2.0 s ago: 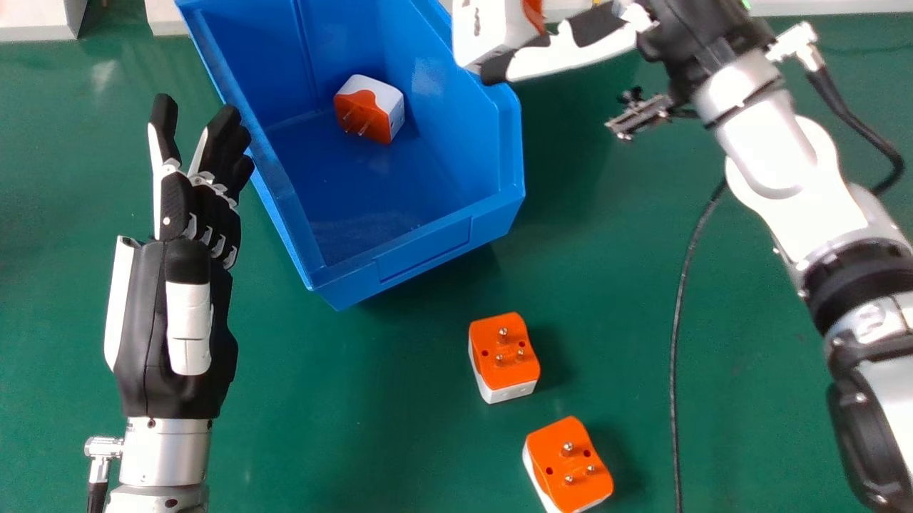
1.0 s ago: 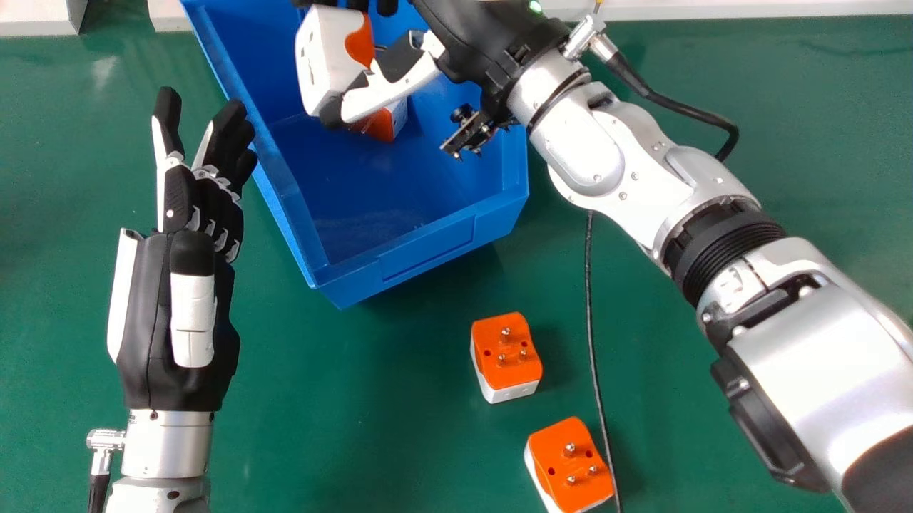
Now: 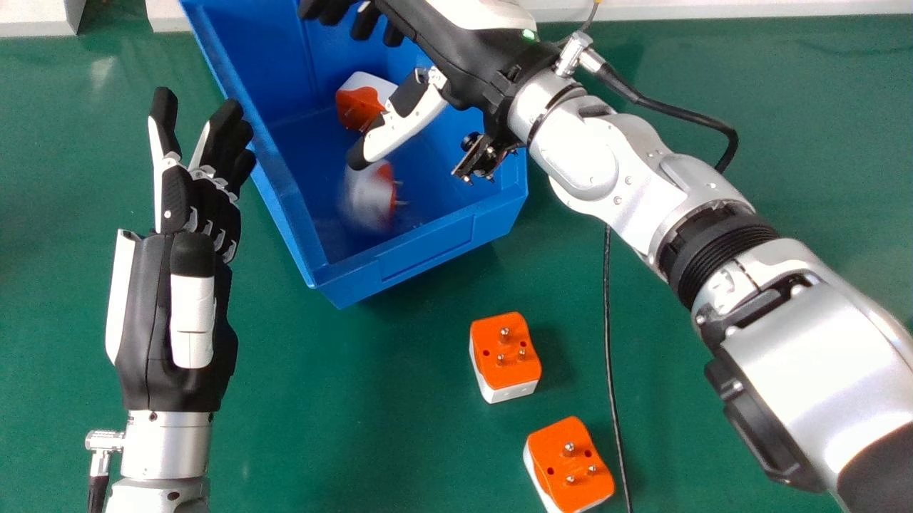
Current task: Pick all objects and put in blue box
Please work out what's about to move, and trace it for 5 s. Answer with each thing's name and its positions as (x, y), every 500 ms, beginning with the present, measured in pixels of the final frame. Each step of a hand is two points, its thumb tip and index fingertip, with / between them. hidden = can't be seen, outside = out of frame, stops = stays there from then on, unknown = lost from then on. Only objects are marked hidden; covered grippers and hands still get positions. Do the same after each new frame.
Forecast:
orange and white plug adapter: (371, 195) (362, 183) (353, 171) (344, 160) stops
left robot hand: (193, 239)/(164, 93) (192, 241)/(162, 95) (191, 243)/(160, 96) (190, 245)/(158, 98) (189, 245)/(156, 96) (189, 249)/(159, 99) (189, 256)/(158, 104) (185, 262)/(155, 104) (182, 264)/(151, 107) (178, 262)/(150, 107) (174, 258)/(144, 101)
right robot hand: (352, 160)/(305, 11) (418, 172)/(394, 12) (485, 184)/(482, 13) (551, 197)/(571, 14) (612, 260)/(626, 39) (636, 360)/(643, 145) (615, 443)/(627, 236) (586, 501)/(599, 293) (600, 512)/(587, 309) (593, 512)/(569, 318) (562, 512)/(549, 328)

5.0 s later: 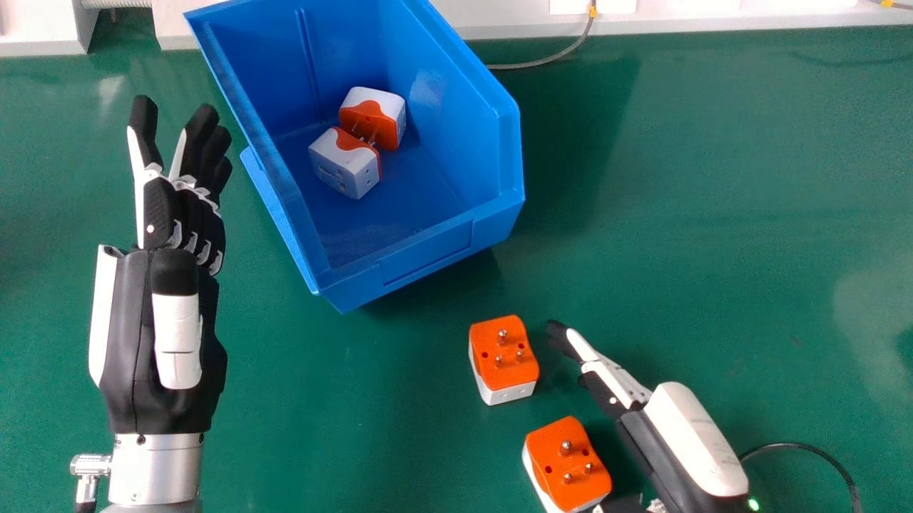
orange and white plug adapter: (568, 466) (568, 466) (571, 460) (575, 463) (572, 456) (577, 454) (582, 447) (590, 398) (579, 322) (544, 215) (486, 108)
right robot hand: (562, 512)/(549, 328) (541, 512)/(541, 322) (522, 512)/(536, 312) (573, 512)/(556, 323) (562, 512)/(566, 361) (570, 510)/(572, 385) (577, 504)/(580, 388) (583, 457)/(593, 338) (570, 386)/(588, 258) (536, 288)/(558, 143) (480, 187)/(504, 28)

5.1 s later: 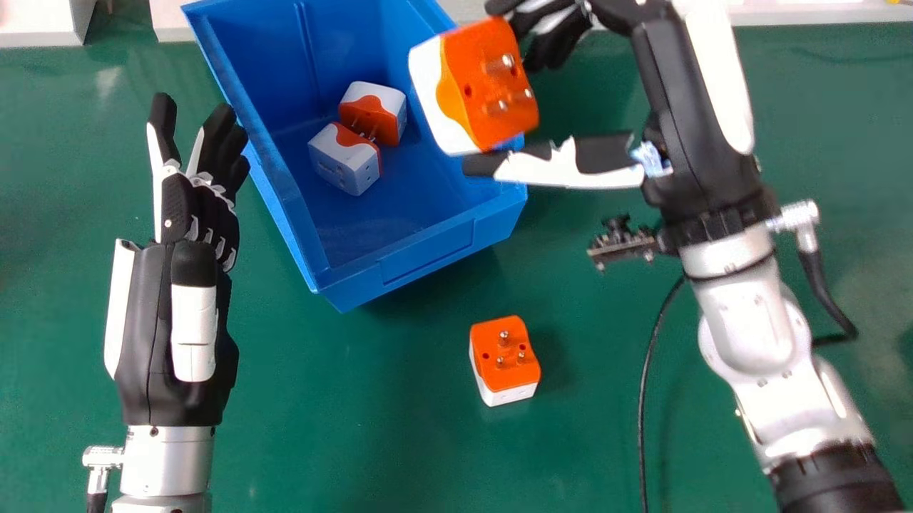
orange and white plug adapter: (474, 87) (418, 23) (367, 45) (358, 71) (378, 113) (403, 192) (421, 183) stops
right robot hand: (468, 167)/(492, 6) (414, 91)/(432, 0) (366, 103)/(371, 0) (360, 122)/(360, 16) (377, 146)/(373, 40) (369, 172)/(355, 41) (372, 182)/(377, 10) (413, 177)/(443, 5) (519, 209)/(561, 34) (567, 295)/(602, 90) (543, 362)/(569, 171)

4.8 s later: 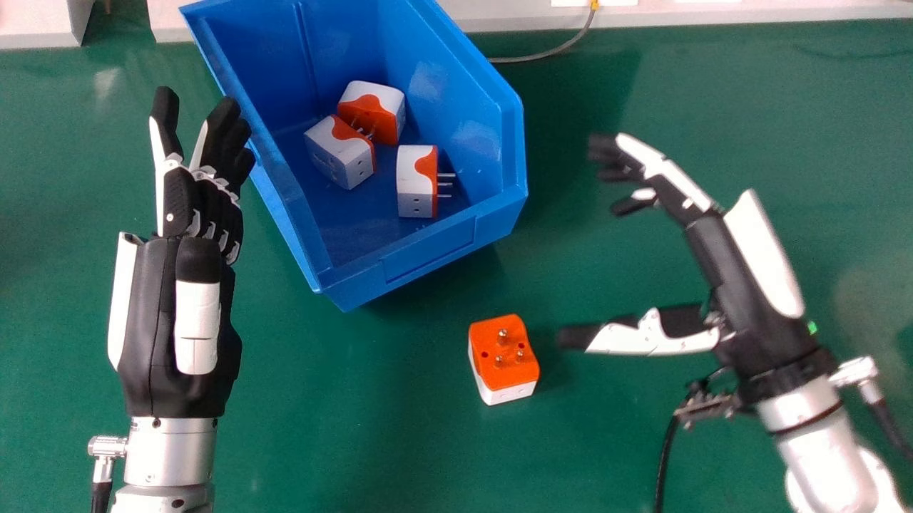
orange and white plug adapter: (504, 358) (504, 358) (504, 358) (504, 358) (504, 358) (504, 356) (505, 351) (506, 347) (510, 344) (513, 341) (524, 338)
right robot hand: (562, 338)/(592, 143) (515, 398)/(534, 214) (493, 423)/(503, 233) (476, 436)/(480, 246) (469, 434)/(467, 247) (471, 420)/(459, 246) (478, 405)/(457, 244) (482, 400)/(461, 252) (489, 396)/(472, 272) (495, 393)/(483, 292) (507, 390)/(498, 295)

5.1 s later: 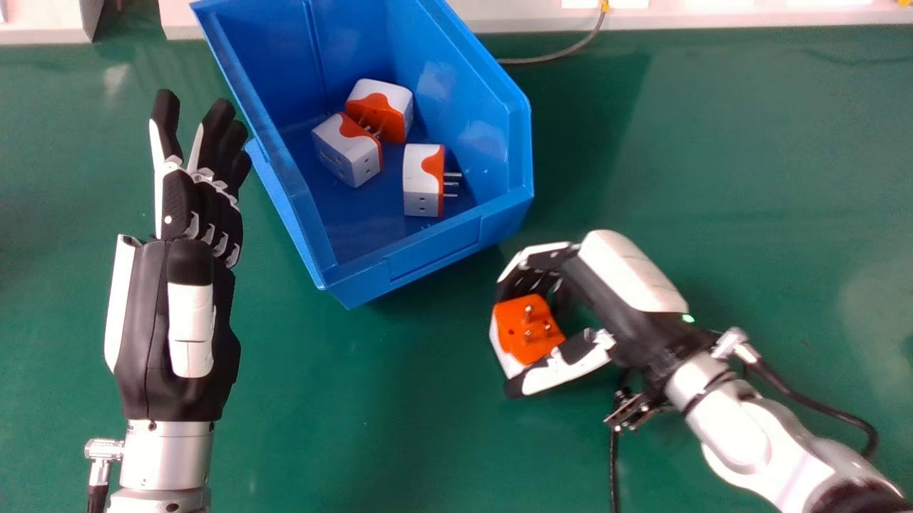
orange and white plug adapter: (526, 338) (531, 274) (504, 180) (476, 86) (433, 94) (389, 103) (357, 114) (371, 136) (364, 187) (346, 186) (338, 186)
left robot hand: (190, 248)/(167, 95) (193, 247)/(170, 94) (198, 244)/(173, 95) (204, 242)/(175, 97) (208, 242)/(179, 95) (211, 242)/(183, 94) (214, 243)/(185, 92) (215, 245)/(182, 90) (217, 247)/(182, 90) (220, 248)/(185, 90) (212, 252)/(177, 95)
right robot hand: (509, 389)/(501, 295) (508, 333)/(505, 224) (475, 251)/(481, 117) (442, 168)/(456, 10) (403, 171)/(409, 32) (363, 173)/(361, 54) (335, 179)/(325, 77) (355, 199)/(336, 108) (347, 207)/(337, 67) (327, 169)/(344, 19) (444, 207)/(463, 56)

